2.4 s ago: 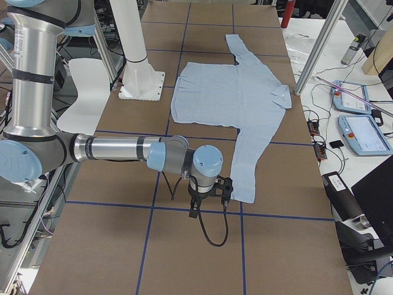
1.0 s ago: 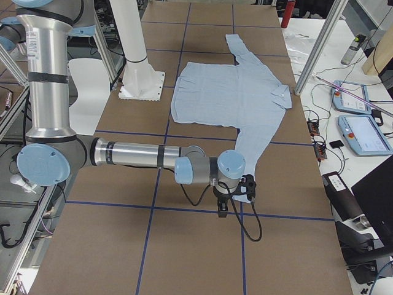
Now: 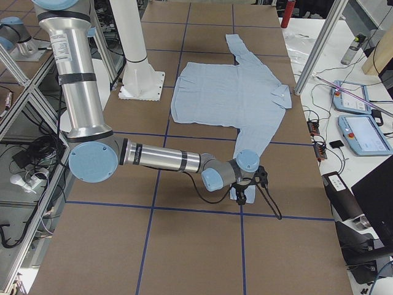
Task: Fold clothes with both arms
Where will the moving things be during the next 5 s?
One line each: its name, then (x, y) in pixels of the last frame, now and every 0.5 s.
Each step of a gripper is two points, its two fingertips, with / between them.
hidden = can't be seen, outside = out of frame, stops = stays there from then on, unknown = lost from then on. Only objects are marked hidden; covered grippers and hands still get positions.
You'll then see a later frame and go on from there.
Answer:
robot's right gripper: (234, 183)/(238, 201) (236, 186)/(240, 201) (236, 189)/(239, 201) (235, 190)/(238, 202) (234, 191)/(237, 203) (234, 193)/(236, 202) (235, 196)/(235, 197) (241, 187)/(241, 188) (254, 159)/(254, 159) (263, 107)/(263, 108) (261, 77)/(262, 78)

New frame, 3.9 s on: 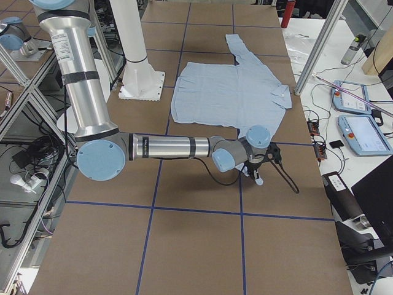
robot's left gripper: outside outside outside outside outside outside outside (232, 2)/(232, 7) (227, 21)/(230, 24) (224, 30)/(227, 33) (225, 32)/(228, 35)
robot's right gripper: (252, 164)/(253, 164) (263, 112)/(264, 113) (261, 80)/(261, 80) (259, 70)/(259, 70) (253, 73)/(253, 73) (248, 72)/(249, 73) (245, 66)/(249, 73) (245, 65)/(249, 74) (244, 76)/(248, 86) (243, 82)/(247, 94) (243, 85)/(246, 97)

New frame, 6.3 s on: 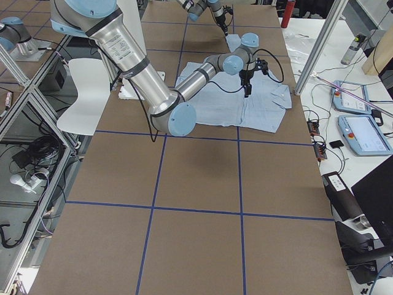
robot's left gripper: (226, 36)/(226, 36) (227, 35)/(227, 35) (235, 30)/(235, 30) (247, 29)/(247, 29) (253, 40)/(253, 40) (252, 60)/(252, 60) (242, 76)/(242, 76) (239, 81)/(240, 81) (239, 86)/(239, 86) (224, 94)/(229, 94) (224, 90)/(230, 91)
robot's right gripper: (242, 86)/(246, 97) (242, 86)/(245, 97) (242, 96)/(246, 108) (244, 114)/(251, 126) (244, 127)/(252, 141) (243, 131)/(251, 145) (243, 133)/(251, 147) (243, 136)/(250, 150) (243, 137)/(250, 152) (243, 137)/(250, 151) (243, 131)/(250, 145)

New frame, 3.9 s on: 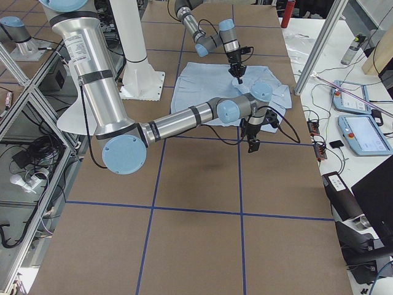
robot's left gripper: (241, 84)/(241, 84) (225, 94)/(229, 94) (224, 91)/(230, 92) (222, 77)/(227, 78) (217, 57)/(220, 60) (214, 50)/(218, 53) stops
robot's right gripper: (243, 137)/(250, 152) (243, 137)/(250, 151) (243, 132)/(250, 146) (234, 118)/(238, 133) (211, 108)/(212, 121) (189, 114)/(189, 127) (179, 114)/(179, 126) (179, 113)/(178, 124) (178, 116)/(177, 126) stops

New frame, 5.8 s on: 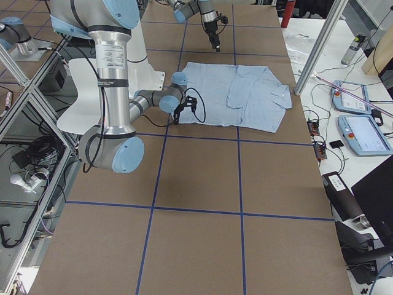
robot's left gripper: (215, 50)/(218, 52) (215, 50)/(219, 52) (211, 50)/(214, 53) (194, 54)/(198, 59) (189, 59)/(193, 64) (190, 62)/(193, 67) (190, 63)/(193, 66) (190, 63)/(192, 66) (188, 63)/(190, 67) stops
robot's right gripper: (176, 121)/(176, 123) (176, 120)/(176, 120) (178, 117)/(178, 117) (179, 115)/(179, 115) stops

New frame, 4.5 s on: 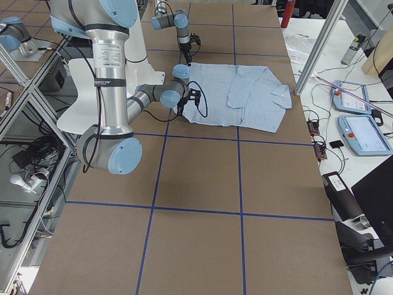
light blue shirt: (232, 96) (232, 96) (234, 96) (236, 96) (238, 95) (241, 95) (244, 95) (248, 94) (252, 93) (255, 93) (257, 95)
robot's left gripper: (188, 64)/(190, 66) (189, 65)/(189, 65) (192, 62)/(192, 62) (197, 58)/(197, 58) (202, 55)/(202, 55) (204, 54)/(204, 54) (208, 52)/(208, 52) (223, 44)/(223, 44) (240, 46)/(240, 46) (255, 44)/(255, 44) (262, 51)/(262, 51)
robot's right gripper: (181, 115)/(181, 115) (180, 115)/(180, 115) (182, 113)/(182, 114) (191, 108)/(190, 108) (195, 104)/(195, 105) (197, 104)/(197, 104) (207, 99)/(207, 99) (223, 94)/(223, 94) (244, 93)/(244, 93) (257, 97)/(257, 97) (265, 100)/(265, 100)

